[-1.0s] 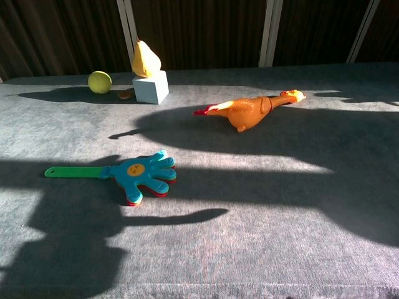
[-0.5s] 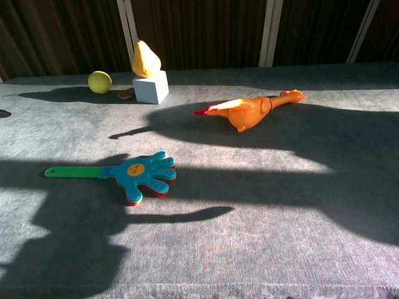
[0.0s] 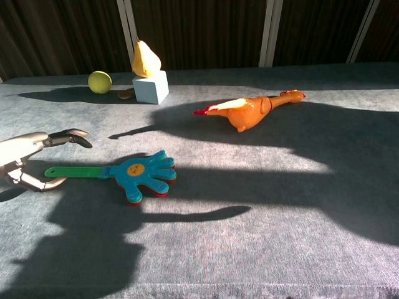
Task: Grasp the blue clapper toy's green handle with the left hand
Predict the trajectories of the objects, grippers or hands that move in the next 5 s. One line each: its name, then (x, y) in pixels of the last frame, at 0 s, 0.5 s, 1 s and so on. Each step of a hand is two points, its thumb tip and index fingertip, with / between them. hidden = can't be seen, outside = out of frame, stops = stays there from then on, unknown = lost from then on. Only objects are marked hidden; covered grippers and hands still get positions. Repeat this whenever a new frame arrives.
blue hand-shaped clapper toy with green handle: (125, 175) (125, 175) (125, 175) (125, 173) (122, 144) (105, 95) hidden (85, 105) hidden (97, 128) (110, 163)
left robot hand: (67, 178)/(92, 147) (89, 184)/(112, 158) (96, 185)/(114, 163) (103, 178)/(115, 163) (102, 153)/(111, 138) (85, 115)/(93, 95) outside (63, 124)/(73, 105) outside (74, 138)/(88, 123) (89, 164)/(102, 147)

